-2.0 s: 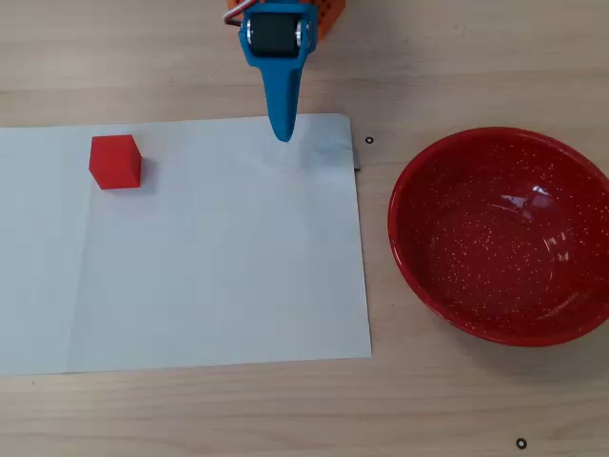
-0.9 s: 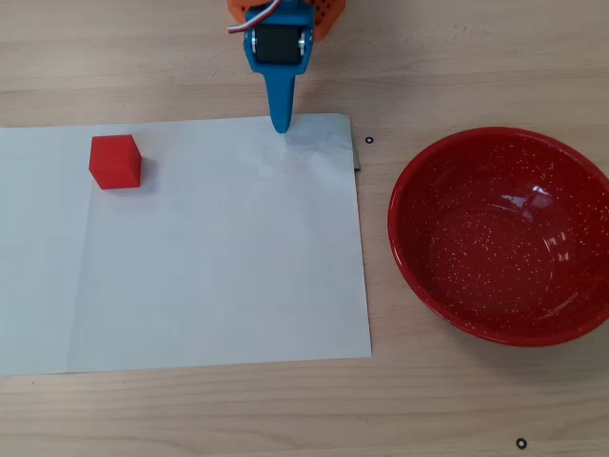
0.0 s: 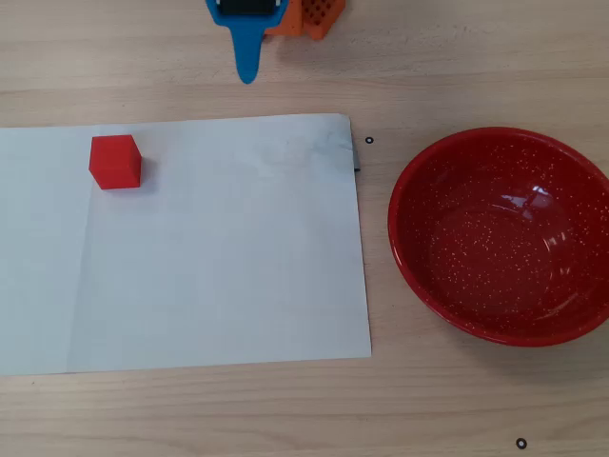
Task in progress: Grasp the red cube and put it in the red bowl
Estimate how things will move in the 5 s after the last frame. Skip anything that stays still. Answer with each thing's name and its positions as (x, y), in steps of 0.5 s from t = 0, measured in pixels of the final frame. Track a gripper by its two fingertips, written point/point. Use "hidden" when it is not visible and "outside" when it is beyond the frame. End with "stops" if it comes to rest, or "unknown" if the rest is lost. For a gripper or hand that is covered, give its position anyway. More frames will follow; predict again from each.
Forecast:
blue gripper: (247, 82)/(248, 77) (178, 88)/(180, 82) (130, 109)/(133, 91) (113, 147)/(121, 96) (104, 187)/(123, 96) (91, 212)/(114, 110) (109, 225)/(127, 124) (108, 235)/(125, 133) (111, 235)/(126, 136) (119, 225)/(127, 136) (122, 214)/(121, 138)

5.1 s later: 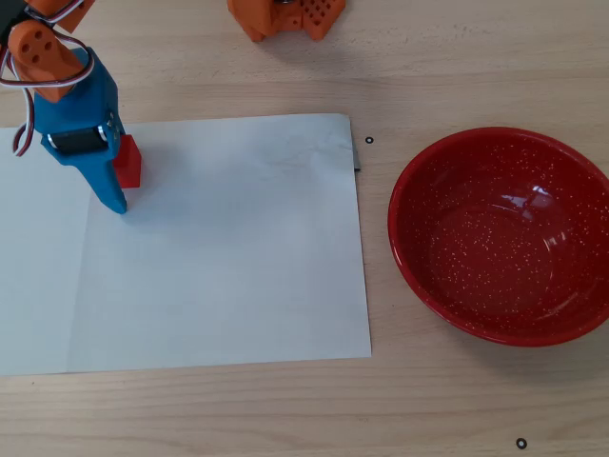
red cube: (115, 162) (111, 152) (106, 142) (132, 153) (244, 163) (417, 126) (485, 143) (474, 213) (467, 255) stops
blue gripper: (122, 211)/(120, 139) (116, 195)/(116, 129) (111, 179)/(112, 119) (136, 188)/(135, 131) (253, 199)/(241, 141) (438, 161)/(402, 103) (520, 146)/(475, 96) (523, 165)/(481, 128) (482, 163)/(450, 134) (377, 127)/(364, 102) (308, 115)/(306, 90)

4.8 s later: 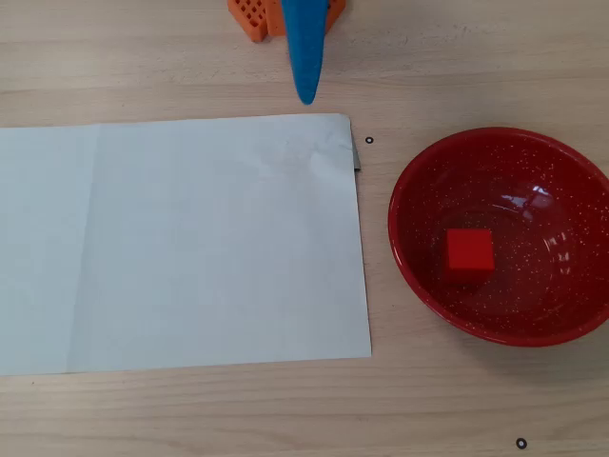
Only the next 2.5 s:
blue gripper: (307, 103)/(306, 80) (308, 139)/(306, 109) (308, 149)/(305, 120) (297, 144)/(296, 131) (289, 141)/(289, 131) (289, 141)/(289, 131)

